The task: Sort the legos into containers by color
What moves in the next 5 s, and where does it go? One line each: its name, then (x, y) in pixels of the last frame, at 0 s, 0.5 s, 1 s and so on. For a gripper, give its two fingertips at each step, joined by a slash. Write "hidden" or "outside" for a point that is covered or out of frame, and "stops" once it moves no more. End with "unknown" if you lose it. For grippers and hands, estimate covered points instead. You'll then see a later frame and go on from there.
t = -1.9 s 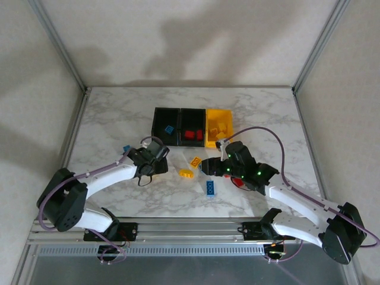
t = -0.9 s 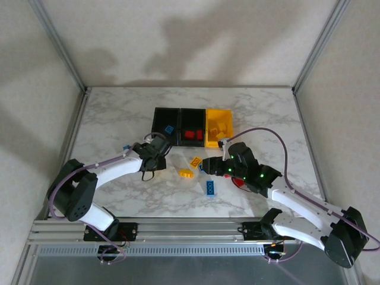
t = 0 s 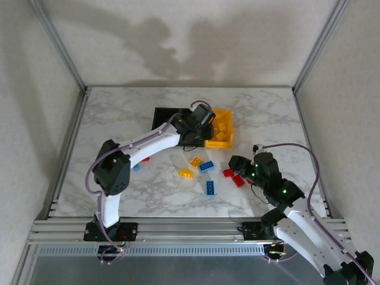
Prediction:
red lego brick: (249, 179) (249, 179) (249, 179) hidden (249, 179) (249, 179) (249, 179) (248, 177) (236, 164) (209, 138) (196, 129)
robot's left gripper: (202, 132)/(210, 132) (218, 124)/(226, 124) (216, 127)/(225, 127) (215, 126)/(226, 127) (208, 124)/(220, 126) (193, 155)/(204, 158) (193, 161)/(204, 164) (192, 162)/(204, 165) (177, 158)/(189, 158) (155, 152)/(165, 148) (150, 153)/(160, 148)
robot's right gripper: (232, 159)/(242, 163) (235, 161)/(245, 166) (236, 162)/(246, 167) (236, 162)/(246, 167) (242, 164)/(256, 173) (248, 169)/(262, 181) (248, 166)/(260, 178) (248, 172)/(254, 178) (245, 157)/(251, 163) (210, 131)/(217, 135) (190, 117)/(196, 120)

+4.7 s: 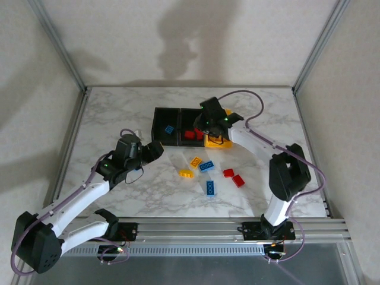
red lego brick: (198, 131) (194, 128) (189, 126) stops
robot's left gripper: (151, 152)/(161, 147) (149, 154)/(159, 148) (147, 156)/(157, 151) (148, 157)/(158, 152) (151, 159)/(161, 154) (166, 169)/(178, 166) (171, 170)/(182, 168) stops
robot's right gripper: (199, 125)/(206, 128) (186, 116)/(193, 119) (186, 118)/(194, 122) (184, 114)/(194, 118) (191, 119)/(204, 122) (225, 159)/(242, 165) (234, 177)/(251, 186) (232, 177)/(248, 186) (235, 179)/(248, 187) (238, 180)/(247, 186) (237, 173)/(246, 178)

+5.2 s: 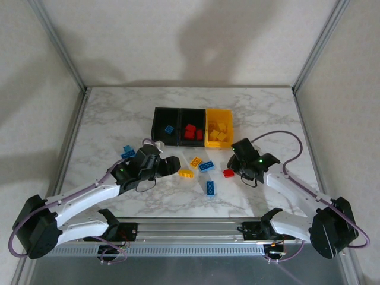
robot's left gripper: (167, 165)/(178, 162) (154, 157)/(165, 152) (151, 151)/(162, 145) (150, 151)/(160, 145) (149, 152)/(159, 145) (148, 152)/(159, 146) (148, 151)/(158, 145) (145, 153)/(156, 147) (140, 158)/(152, 151) (138, 155)/(152, 149) (137, 154)/(151, 150)
robot's right gripper: (233, 165)/(242, 170) (210, 137)/(219, 140) (191, 119)/(200, 122) (188, 114)/(196, 117) (187, 117)/(196, 120) (185, 117)/(196, 120) (185, 116)/(196, 119) (185, 110)/(197, 113) (191, 142)/(203, 143) (191, 164)/(202, 162) (192, 166)/(204, 164)

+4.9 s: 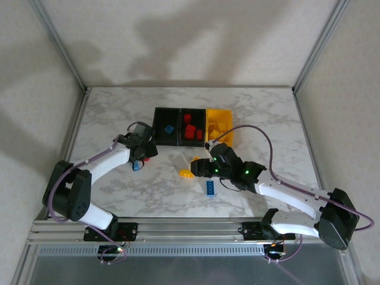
red lego brick: (145, 157) (145, 157) (146, 157) (146, 157) (147, 157) (148, 157) (153, 155) (165, 153) (174, 163) stops
robot's left gripper: (137, 155)/(151, 150) (137, 154)/(151, 150) (140, 153)/(150, 151) (140, 155)/(151, 152) (142, 154)/(150, 152) (144, 154)/(151, 152) (146, 152)/(153, 150) (157, 141)/(164, 139) (163, 143)/(175, 141) (164, 160)/(179, 158) (169, 163)/(177, 162)
robot's right gripper: (192, 166)/(204, 164) (192, 166)/(204, 165) (193, 165)/(204, 165) (193, 166)/(204, 165) (193, 166)/(204, 165) (193, 166)/(204, 166) (193, 167)/(205, 166) (194, 163)/(206, 163) (201, 164)/(213, 164) stops

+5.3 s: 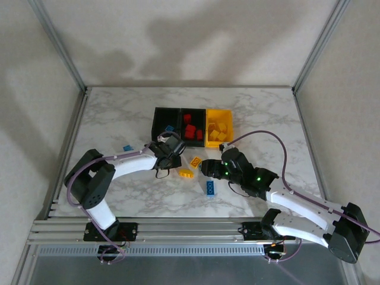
red lego brick: hidden hidden hidden hidden hidden (229, 173) (229, 173) (229, 173) (229, 173) (229, 174) (222, 163)
robot's left gripper: (170, 162)/(175, 161) (184, 134)/(190, 133) (194, 125)/(200, 124) (194, 123)/(199, 122) (192, 122)/(202, 120) (187, 123)/(197, 121) (172, 149)/(183, 147) (165, 158)/(177, 156) (162, 162)/(174, 159) stops
robot's right gripper: (203, 165)/(215, 165) (206, 162)/(218, 163) (211, 164)/(223, 166) (212, 163)/(224, 165) (213, 164)/(225, 166) (220, 161)/(234, 165) (228, 166)/(242, 173) (223, 169)/(237, 175) (224, 170)/(236, 175) (226, 171)/(235, 175) (223, 166)/(232, 169)

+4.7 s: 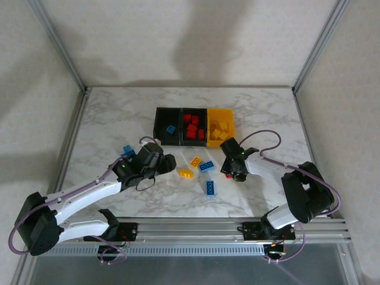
red lego brick: (229, 175) (217, 156) (205, 137) (194, 126) (190, 122) (188, 123) stops
robot's left gripper: (161, 163)/(173, 160) (159, 160)/(170, 157) (153, 157)/(164, 153) (149, 157)/(160, 152) (147, 158)/(158, 152) (146, 158)/(157, 152) (142, 160)/(154, 154) (132, 165)/(144, 158) (128, 166)/(140, 160) (131, 165)/(136, 163) (136, 155)/(140, 153)
robot's right gripper: (226, 171)/(235, 175) (221, 158)/(229, 162) (205, 133)/(214, 136) (190, 120)/(198, 122) (187, 116)/(196, 118) (186, 116)/(196, 119) (190, 117)/(201, 119) (188, 146)/(199, 145) (192, 158)/(202, 157) stops

